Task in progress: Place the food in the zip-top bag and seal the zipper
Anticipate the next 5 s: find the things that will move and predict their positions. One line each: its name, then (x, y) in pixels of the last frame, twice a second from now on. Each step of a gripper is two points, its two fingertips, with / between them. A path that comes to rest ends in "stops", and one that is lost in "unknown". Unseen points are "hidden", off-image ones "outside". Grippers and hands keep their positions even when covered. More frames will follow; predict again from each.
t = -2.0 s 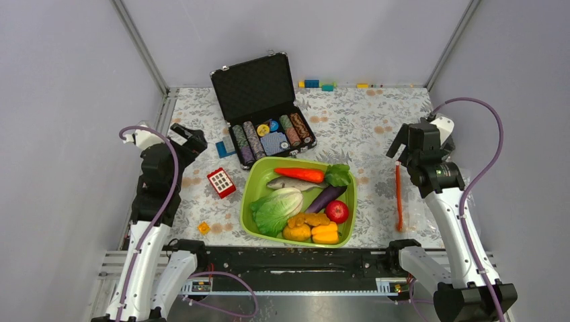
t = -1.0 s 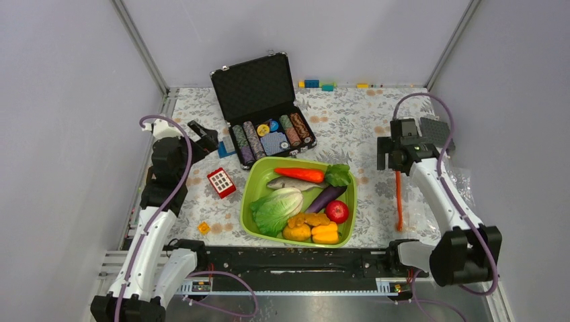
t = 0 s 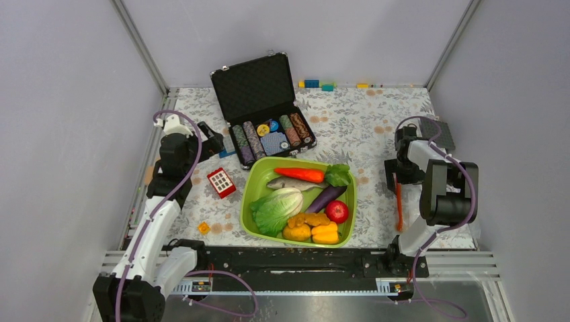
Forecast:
clear zip-top bag with orange zipper: (434, 201) (433, 201) (430, 198) (420, 182) (382, 149) (324, 146) (289, 157) (288, 142) (281, 148) (247, 145) (245, 156)
left gripper: (201, 124)/(222, 137) (200, 123)/(220, 138) (199, 123)/(219, 138) (198, 123)/(220, 137) (200, 124)/(233, 135) (230, 131)/(259, 147) (243, 135)/(270, 150) (224, 139)/(264, 152) (260, 144)/(269, 149) (227, 138)/(229, 141) (225, 146)/(226, 151)
right gripper: (391, 189)/(406, 184) (398, 180)/(412, 181) (404, 182)/(409, 182) (408, 165)/(412, 166) (370, 137)/(372, 142) (312, 142)/(314, 144) (283, 150)/(284, 153) (285, 136)/(287, 139) (275, 140)/(277, 143) (260, 139)/(262, 141) (267, 152)/(269, 155)

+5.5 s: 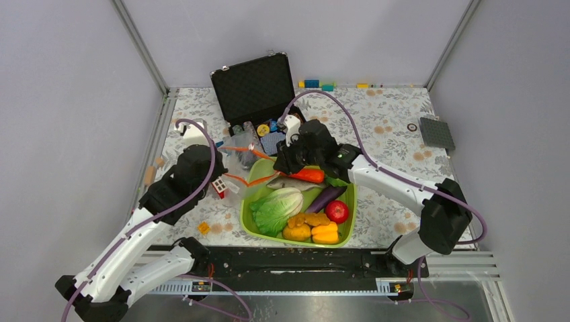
clear zip-top bag with orange zipper: (243, 167) (244, 166) (237, 162) (237, 167) (237, 169) (237, 171) (238, 173) (238, 175) (238, 177) stops
left gripper: (222, 155)/(224, 160) (238, 165)/(239, 170) (234, 163)/(235, 166) (232, 164)/(233, 168) (234, 164)/(234, 168) (235, 164)/(235, 168) (236, 164)/(237, 168) (237, 164)/(238, 168) stops
right gripper: (273, 165)/(276, 169) (275, 163)/(274, 193) (267, 192)/(283, 231) (253, 196)/(270, 237) (253, 195)/(270, 234) (253, 194)/(270, 231) (254, 192)/(270, 228) (254, 191)/(270, 225) (254, 190)/(270, 222) (255, 189)/(270, 219) (255, 188)/(271, 216)

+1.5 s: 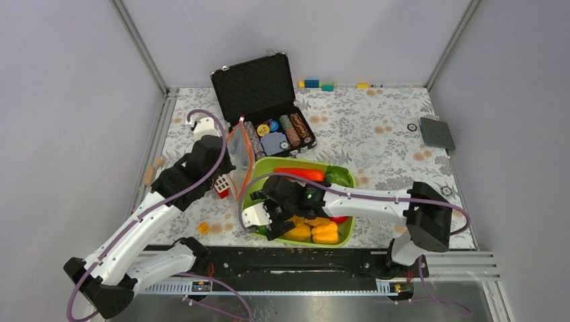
clear zip-top bag with orange zipper: (237, 167) (237, 169) (237, 171) (238, 173) (238, 175) (238, 178) (238, 180) (238, 182) (239, 184) stops
left gripper: (232, 165)/(233, 168) (234, 164)/(234, 168) (235, 164)/(236, 168) (236, 164)/(237, 168) (237, 164)/(238, 168) (238, 164)/(239, 168) (239, 164)/(240, 168) (240, 164)/(241, 168) stops
right gripper: (253, 196)/(270, 238) (253, 195)/(270, 234) (253, 194)/(270, 231) (254, 192)/(270, 228) (254, 191)/(270, 225) (254, 190)/(270, 222) (255, 189)/(271, 219) (255, 188)/(271, 216) (255, 187)/(271, 213) (255, 186)/(271, 210) (256, 185)/(271, 207)

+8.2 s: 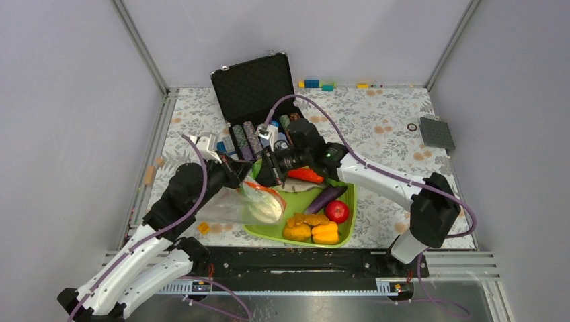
clear zip-top bag with orange zipper: (240, 201) (241, 199) (242, 196) (242, 194) (243, 192) (244, 189) (244, 187) (245, 185) (246, 183) (246, 180) (247, 178)
green and white lettuce head: (265, 197) (267, 197) (268, 198) (269, 199) (270, 199) (271, 200) (272, 201) (274, 201) stops
right gripper: (257, 178)/(272, 187) (260, 180)/(274, 188) (264, 182)/(276, 189) (267, 184)/(278, 191) (270, 186)/(280, 192) (273, 188)/(282, 193) (276, 190)/(285, 195) (279, 192)/(287, 196) (282, 194)/(289, 197) (285, 196)/(291, 199) (288, 199)/(293, 200)

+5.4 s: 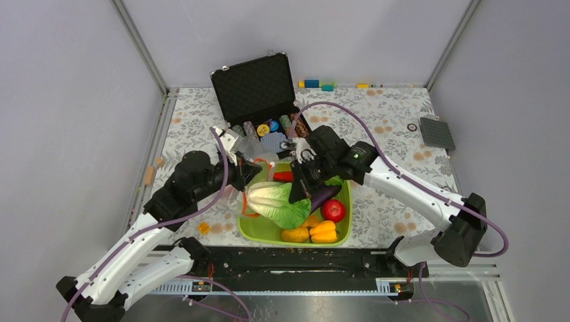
clear zip-top bag with orange zipper: (248, 176) (240, 150) (231, 143) (229, 145) (235, 148) (240, 156) (239, 156) (241, 152) (251, 142) (261, 136) (274, 137)
green and white lettuce head: (278, 204) (278, 184) (266, 172) (271, 165) (275, 169) (274, 176) (268, 165) (267, 156) (270, 152) (276, 148) (289, 143)
left gripper: (261, 166)/(261, 170) (267, 172)/(267, 176) (258, 175)/(258, 178) (254, 174)/(254, 176) (264, 175)/(264, 178) (272, 179)/(272, 182) (271, 184)/(271, 186) (271, 184)/(271, 186) (279, 176)/(279, 180) (289, 173)/(289, 177) (294, 176)/(294, 179)
right gripper: (290, 200)/(295, 201) (286, 184)/(290, 185) (274, 173)/(276, 176) (279, 167)/(281, 171) (282, 171)/(285, 175) (280, 176)/(285, 180) (277, 168)/(280, 172) (277, 161)/(280, 164) (281, 159)/(283, 163) (290, 157)/(293, 162) (303, 154)/(306, 158)

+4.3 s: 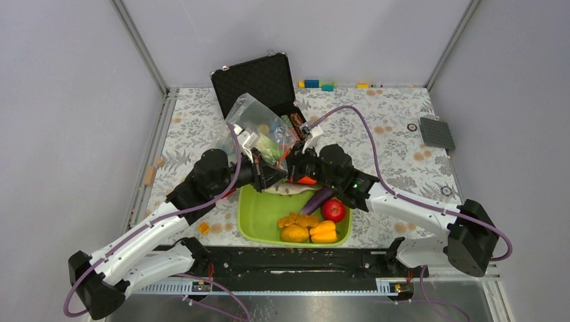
clear zip-top bag with orange zipper: (256, 136) (270, 137) (283, 136) (328, 121) (322, 133) (303, 163) (294, 177) (294, 184) (287, 188) (284, 190) (290, 191)
green and white lettuce head: (272, 149) (285, 145) (298, 140) (339, 128) (333, 137) (319, 159) (311, 170) (304, 174) (295, 178) (291, 181) (295, 183)
left gripper: (287, 173)/(287, 176) (292, 175)/(292, 178) (299, 177)/(299, 180) (336, 160)/(336, 164) (324, 160)/(324, 164) (323, 162)/(323, 166) (320, 161)/(320, 165) (312, 153)/(312, 157) (305, 155)/(305, 158) (302, 159)/(302, 162) (296, 165)/(296, 167)
right gripper: (286, 158)/(289, 163) (299, 155)/(302, 159) (312, 152)/(315, 157) (341, 153)/(344, 157) (334, 152)/(337, 157) (323, 152)/(334, 162) (324, 155)/(344, 167) (337, 171)/(355, 178) (327, 178)/(344, 183) (318, 178)/(331, 183) (317, 174)/(322, 179)

